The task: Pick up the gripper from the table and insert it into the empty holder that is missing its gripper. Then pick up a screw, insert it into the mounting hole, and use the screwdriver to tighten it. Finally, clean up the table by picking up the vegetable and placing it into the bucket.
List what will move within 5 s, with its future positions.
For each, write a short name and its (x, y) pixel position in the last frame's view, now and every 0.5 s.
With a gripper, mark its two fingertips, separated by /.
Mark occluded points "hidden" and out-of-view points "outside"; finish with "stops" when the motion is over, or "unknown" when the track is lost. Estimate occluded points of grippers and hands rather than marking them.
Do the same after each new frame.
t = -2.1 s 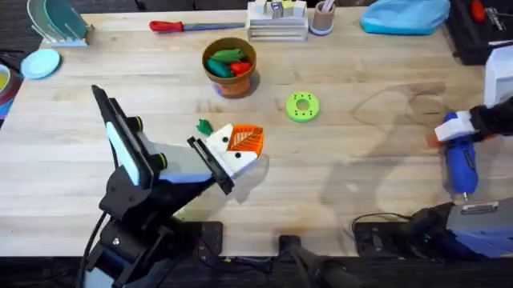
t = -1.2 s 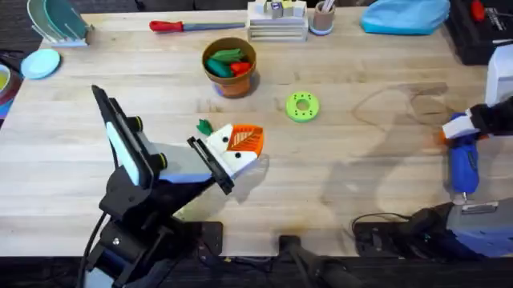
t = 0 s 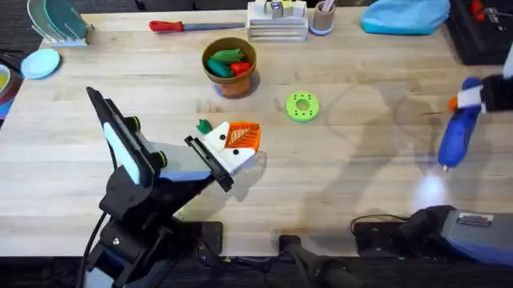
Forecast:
blue electric screwdriver: (460, 122) (463, 43) (349, 34) (258, 38) (212, 56) (206, 54) (204, 55) stops
robot's right gripper: (462, 106)/(462, 106) outside outside outside (187, 16)/(187, 16) (183, 24)/(183, 24) (182, 30)/(182, 30) stops

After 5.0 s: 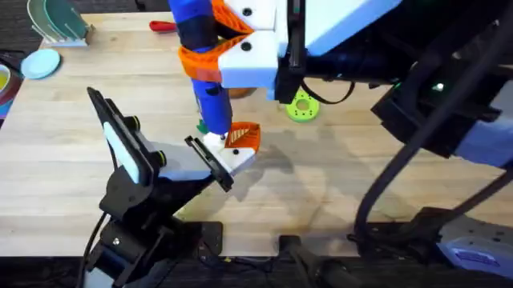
blue electric screwdriver: (202, 56) (200, 56) (200, 57) (234, 19) (289, 46) (362, 89) stops
robot's left gripper: (259, 126)/(259, 126) (259, 126)/(259, 126) (258, 126)/(258, 126) (258, 126)/(258, 126) (258, 126)/(258, 126) (258, 126)/(258, 126) (258, 126)/(258, 126) (247, 116)/(271, 137) (240, 112)/(273, 138) (201, 117)/(240, 122) (199, 113)/(240, 110)
robot's right gripper: (178, 32)/(178, 32) (177, 35)/(177, 35) (177, 34)/(177, 34) outside (280, 28)/(282, 26) (343, 67)/(344, 65) (343, 94)/(346, 79) (337, 104)/(357, 72) (310, 89)/(339, 62) (307, 88)/(336, 60) (298, 93)/(325, 64)

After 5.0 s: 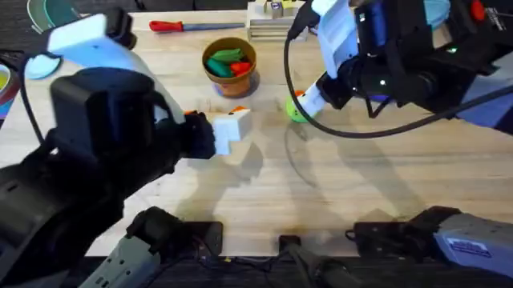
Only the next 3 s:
green toy vegetable: hidden (212, 134) (212, 134) (206, 127) (195, 114) (213, 82) (227, 56)
robot's left gripper: (199, 113)/(240, 110) (184, 136)/(218, 117) (190, 143)/(221, 127) (206, 133)/(208, 132) (200, 107)/(200, 107) (209, 14)/(209, 14) (218, 56)/(239, 34)

